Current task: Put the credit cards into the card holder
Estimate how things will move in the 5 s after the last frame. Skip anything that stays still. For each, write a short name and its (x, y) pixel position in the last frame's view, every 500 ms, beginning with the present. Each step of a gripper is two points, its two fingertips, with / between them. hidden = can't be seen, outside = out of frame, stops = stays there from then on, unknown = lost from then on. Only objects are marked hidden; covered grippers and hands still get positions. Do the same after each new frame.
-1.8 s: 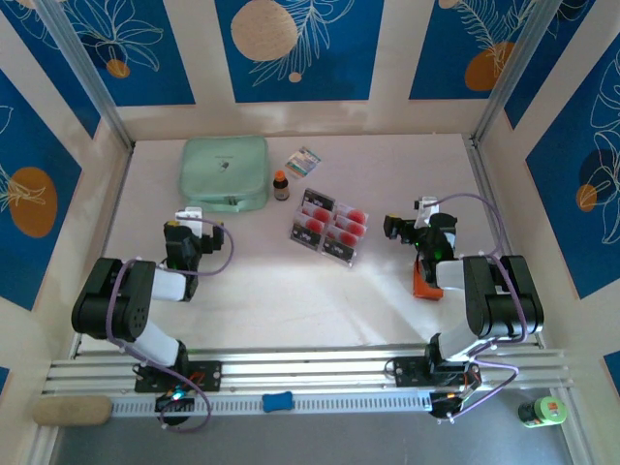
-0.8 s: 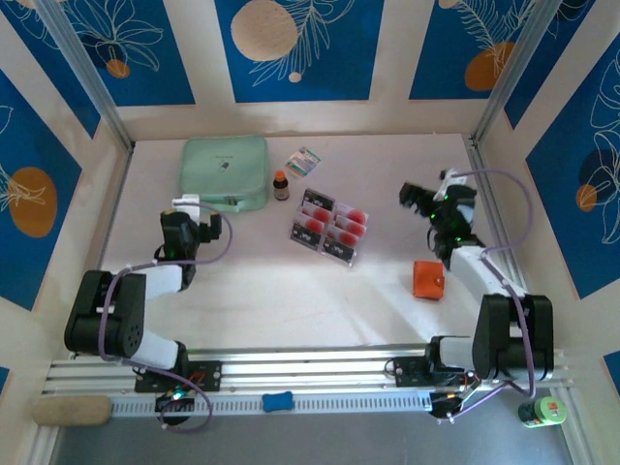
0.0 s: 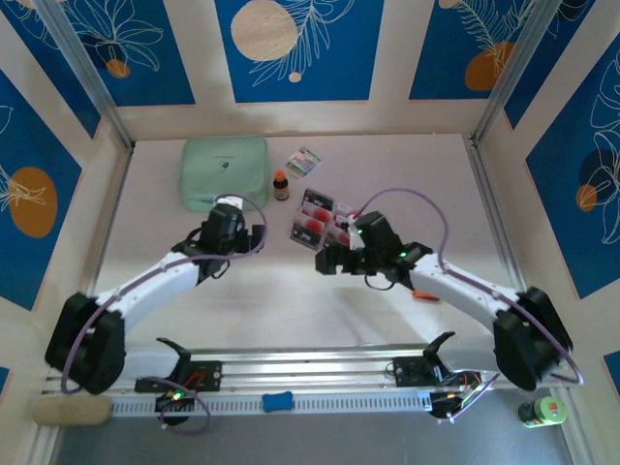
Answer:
orange card holder wallet: (428, 280) (428, 280) (428, 280) (428, 280) (428, 280) (428, 280) (427, 279) (419, 278) (405, 276) (390, 275) (382, 274)
clear tiered stand with cards: (329, 227) (329, 227) (330, 226) (337, 220) (342, 216) stops
black credit card: (306, 236) (306, 236) (306, 236) (313, 230) (319, 228) stops
robot's left gripper: (220, 227)/(255, 229) (237, 225)/(270, 231) (248, 223)/(279, 232) (260, 216)/(290, 226) (259, 220)/(291, 230) (265, 229)/(298, 236) (274, 235)/(306, 242) (274, 235)/(306, 240) (270, 236)/(303, 241) (274, 239)/(306, 244) (282, 238)/(315, 245)
robot's right gripper: (320, 261)/(346, 260) (320, 272)/(347, 271) (324, 265)/(352, 267) (328, 259)/(355, 262) (342, 247)/(369, 254) (430, 257)/(452, 286) (434, 258)/(455, 285) (406, 258)/(428, 277) (376, 269)/(401, 282) (382, 285)/(396, 297) (380, 280)/(391, 291)

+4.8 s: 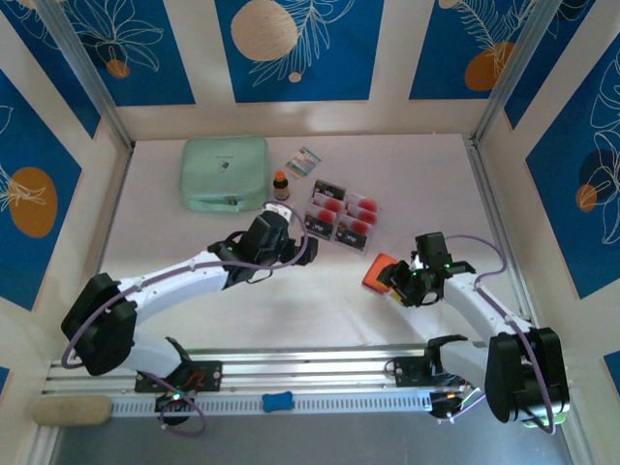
orange card holder wallet: (382, 274) (382, 274) (382, 273) (358, 255) (332, 236) (310, 221) (295, 211) (286, 209) (283, 214) (279, 219) (280, 221)
robot's left gripper: (279, 238)/(312, 244) (285, 239)/(318, 247) (289, 239)/(323, 247) (291, 236)/(325, 245) (254, 232)/(287, 232) (257, 219)/(278, 206) (260, 208)/(274, 192) (249, 207)/(267, 195) (260, 208)/(278, 199) (268, 202)/(278, 196) (275, 202)/(278, 200)
robot's right gripper: (381, 282)/(392, 293) (381, 282)/(391, 293) (384, 283)/(390, 290) (386, 283)/(386, 283) (365, 274)/(365, 274) (317, 222)/(317, 222) (298, 223)/(298, 223) (297, 227)/(297, 227) (292, 230)/(292, 230) (289, 233)/(289, 233) (289, 234)/(289, 234)

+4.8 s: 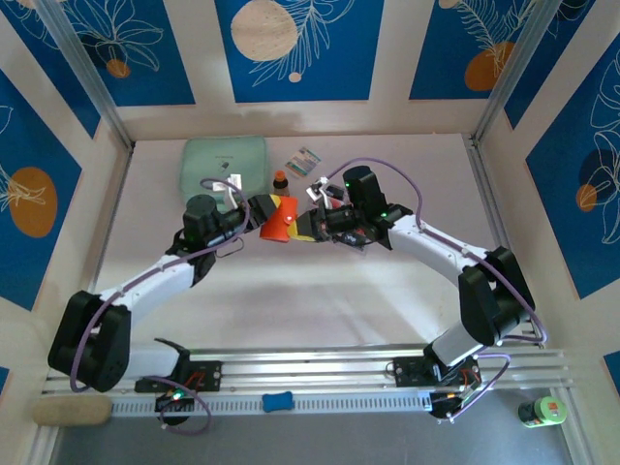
orange card holder wallet: (279, 219) (281, 224) (282, 230) (282, 230) (280, 223) (277, 216) (277, 202) (278, 200) (281, 200) (285, 201) (298, 226)
robot's left gripper: (273, 204)/(279, 200) (273, 207)/(275, 206) (279, 214)/(280, 214) (276, 217)/(278, 216) (275, 213)/(276, 213) (265, 200)/(266, 199) (261, 188)/(261, 186) (262, 187)/(262, 185) (265, 188)/(265, 186) (269, 191)/(269, 186) (256, 212)/(276, 195)
robot's right gripper: (289, 233)/(289, 233) (296, 235)/(302, 239) (289, 226)/(305, 227) (292, 238)/(305, 238) (320, 256)/(330, 257) (319, 236)/(330, 240) (299, 218)/(304, 227) (296, 214)/(300, 222) (295, 208)/(298, 215) (299, 206)/(299, 206) (315, 229)/(315, 229)

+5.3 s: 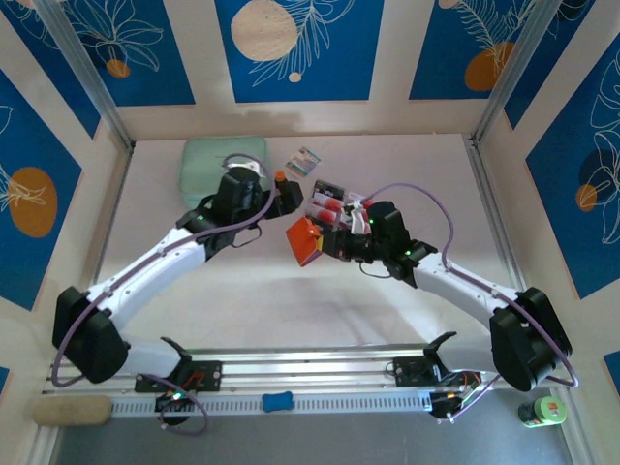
orange card holder wallet: (305, 241) (305, 246) (316, 251) (319, 259) (316, 266) (317, 267) (313, 268) (307, 274) (299, 281) stops
robot's left gripper: (265, 200)/(296, 192) (272, 218)/(307, 217) (267, 230)/(302, 231) (254, 248)/(289, 252) (249, 254)/(282, 264) (264, 234)/(299, 240) (267, 264)/(300, 270) (257, 264)/(290, 273) (253, 262)/(285, 273) stops
robot's right gripper: (319, 244)/(319, 244) (318, 248)/(318, 248) (326, 252)/(326, 252) (336, 259)/(336, 259) (332, 267)/(332, 267) (335, 270)/(335, 270) (332, 269)/(332, 269) (325, 275)/(325, 275) (316, 288)/(322, 292) (321, 278)/(331, 283) (317, 272)/(328, 275)

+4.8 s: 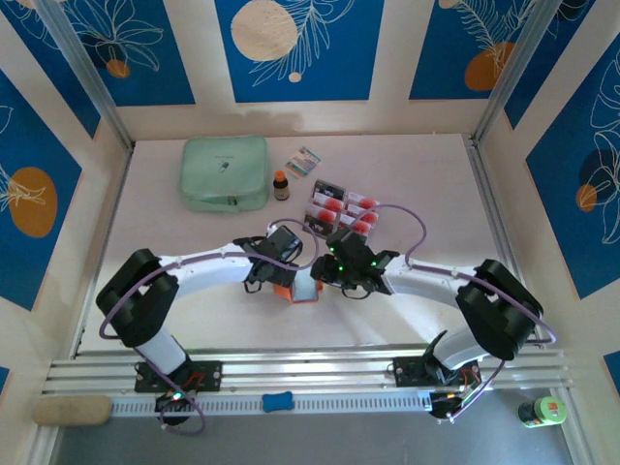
robot's left gripper: (253, 261)/(285, 273) (254, 257)/(286, 270) (247, 258)/(279, 272) (243, 261)/(273, 276) (266, 252)/(299, 261) (297, 262)/(325, 254) (289, 275)/(315, 264) (280, 277)/(309, 276) (275, 267)/(305, 273) (272, 269)/(302, 276) (269, 270)/(300, 277)
robot's right gripper: (317, 271)/(329, 274) (329, 274)/(329, 274) (333, 278)/(333, 278) (332, 278)/(332, 278) (327, 277)/(327, 277) (325, 275)/(325, 275) (330, 278)/(330, 278) (330, 274)/(330, 274) (332, 271)/(332, 271) (331, 271)/(334, 272) (327, 253)/(330, 254)

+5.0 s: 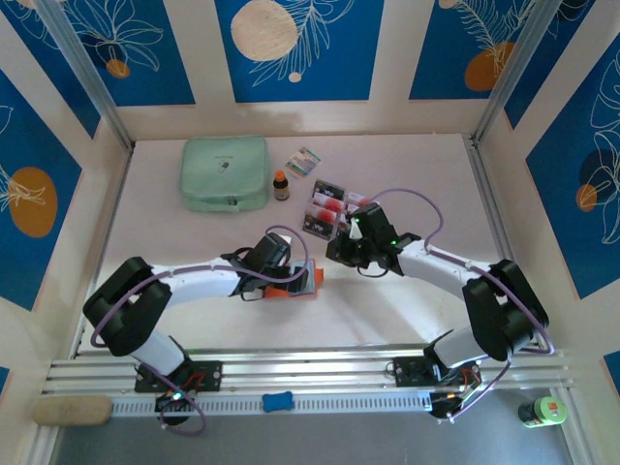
clear tiered stand with cards: (342, 216) (342, 216) (342, 216) (342, 216) (342, 214) (343, 209) (345, 204) (347, 200) stops
black credit card: (319, 228) (319, 228) (319, 228) (319, 228) (315, 226) (311, 230) (314, 244) (317, 257) (320, 263) (325, 265) (325, 265)
robot's right gripper: (328, 253)/(331, 255) (313, 264)/(314, 264) (332, 276)/(332, 276) (323, 240)/(323, 240) (300, 233)/(300, 233) (309, 220)/(309, 220) (318, 214)/(318, 214) (310, 258)/(310, 258) (310, 264)/(310, 264) (315, 268)/(315, 268) (318, 266)/(318, 266)

